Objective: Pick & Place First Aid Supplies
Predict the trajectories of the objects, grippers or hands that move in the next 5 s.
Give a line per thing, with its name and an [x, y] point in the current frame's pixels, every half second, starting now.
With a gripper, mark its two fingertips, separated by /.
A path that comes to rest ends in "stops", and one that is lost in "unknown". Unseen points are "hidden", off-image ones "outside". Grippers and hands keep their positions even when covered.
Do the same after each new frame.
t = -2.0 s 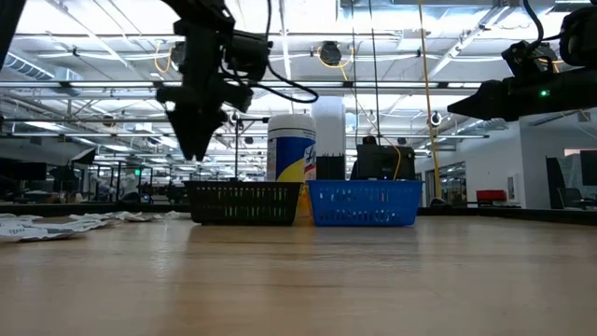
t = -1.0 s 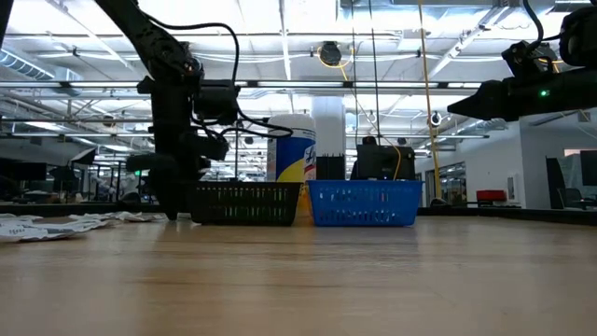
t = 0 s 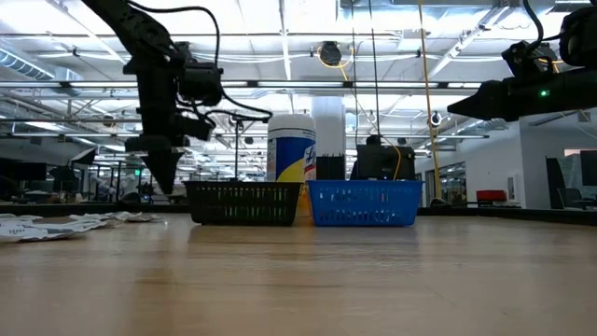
small white packet: [171, 192] [175, 172] [235, 149] hidden hidden hidden hidden hidden hidden hidden hidden
robot's left gripper: [172, 194]/[172, 194] [173, 176]/[173, 176] [229, 155]/[229, 155] [248, 172]/[248, 172] [253, 196]/[253, 197] [252, 193]/[252, 197] [238, 172]/[249, 177] [195, 168]/[212, 172] [146, 164]/[169, 170] [46, 180]/[74, 190] [29, 186]/[57, 198]

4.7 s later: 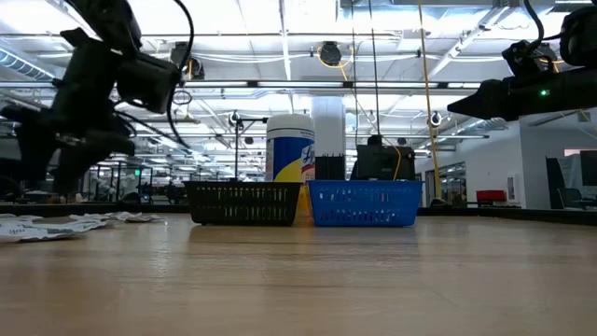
robot's left gripper: [27, 185]/[56, 196] [23, 192]/[49, 206] [6, 201]/[31, 220] [10, 201]/[36, 219] [20, 210]/[28, 216] [30, 217]/[31, 218] [7, 210]/[27, 221] [2, 202]/[38, 221] [12, 200]/[49, 217] [17, 197]/[29, 204] [16, 202]/[17, 203]

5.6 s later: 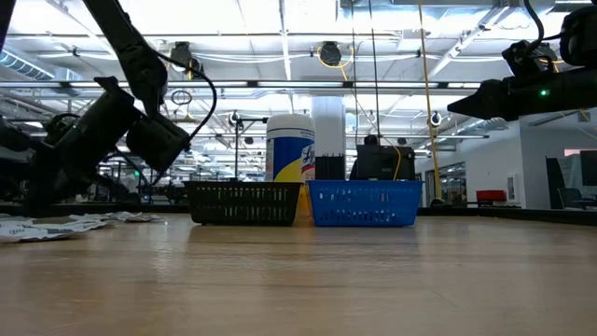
wrapped bandage: [17, 218] [25, 216] [32, 215] [35, 214] [38, 215] [50, 212] [66, 206] [82, 196] [118, 177] [160, 164] hidden
robot's left gripper: [11, 210]/[16, 212] [36, 225]/[41, 227] [80, 223]/[85, 224] [76, 222]/[81, 224] [67, 217]/[88, 225] [89, 221]/[111, 227] [101, 225]/[104, 226] [110, 217]/[111, 217] [121, 177]/[121, 177] [222, 160]/[222, 160] [266, 171]/[266, 171]

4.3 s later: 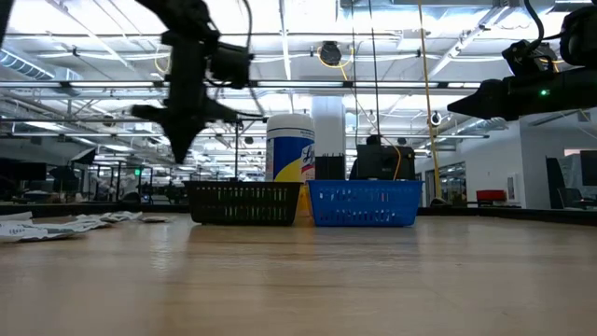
wrapped bandage: [9, 218] [9, 218] [9, 218] [9, 218] [9, 218] [9, 218] [10, 219] [11, 221] [11, 221] [9, 221] [15, 195]
robot's left gripper: [180, 165]/[180, 165] [259, 158]/[259, 158] [265, 182]/[266, 182] [234, 175]/[247, 178] [198, 152]/[220, 154] [95, 155]/[118, 161] outside/[20, 190] outside outside/[4, 231] outside [17, 203]/[17, 203]

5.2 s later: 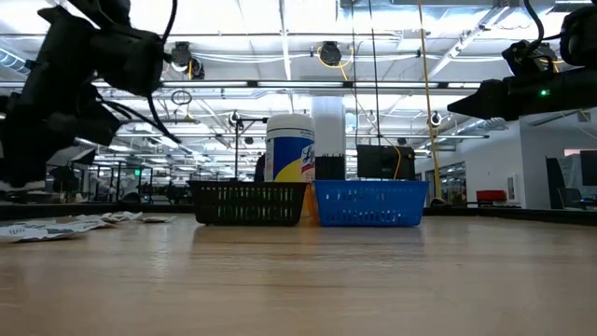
wrapped bandage: [17, 185] [94, 158] [186, 160] [251, 173] hidden hidden hidden hidden hidden hidden hidden
robot's left gripper: [7, 184]/[7, 184] [94, 160]/[94, 160] [206, 139]/[206, 139] [259, 169]/[259, 169] [262, 176]/[262, 178] [240, 156]/[247, 164] [194, 134]/[219, 136] [102, 140]/[136, 143] outside/[6, 150] outside outside

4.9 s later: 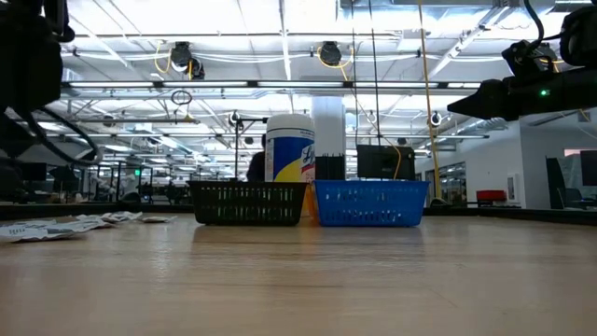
wrapped bandage: hidden hidden hidden hidden hidden [53, 134] [168, 138] [233, 150] [245, 164] hidden hidden
robot's left gripper: outside outside outside outside outside [65, 130]/[65, 130] [196, 142]/[196, 142] [252, 142]/[252, 142] [275, 179]/[275, 179] [275, 184]/[275, 187] [267, 171]/[265, 178]

